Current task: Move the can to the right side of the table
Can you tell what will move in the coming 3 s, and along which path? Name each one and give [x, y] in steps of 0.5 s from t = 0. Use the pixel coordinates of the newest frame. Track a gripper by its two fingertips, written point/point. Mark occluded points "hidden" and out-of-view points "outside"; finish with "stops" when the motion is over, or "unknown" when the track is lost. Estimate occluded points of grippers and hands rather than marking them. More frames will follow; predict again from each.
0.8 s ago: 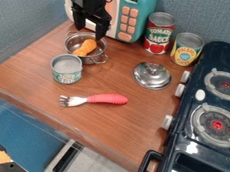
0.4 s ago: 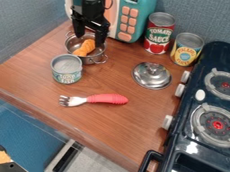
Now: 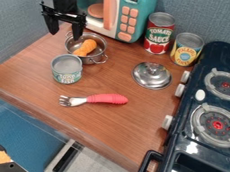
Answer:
tuna fish can: [67, 69] [67, 69] [67, 69] [74, 77] [90, 84] [108, 88] [119, 92]
fork with red handle: [93, 100] [93, 100] [93, 100] [93, 100] [93, 103] [101, 112] [107, 117]
black robot gripper: [53, 34]/[76, 40] [38, 46]/[64, 45] [37, 58]/[59, 52] [51, 73]/[73, 64] [70, 81]/[91, 72] [89, 80]/[108, 73] [101, 84]/[120, 77]

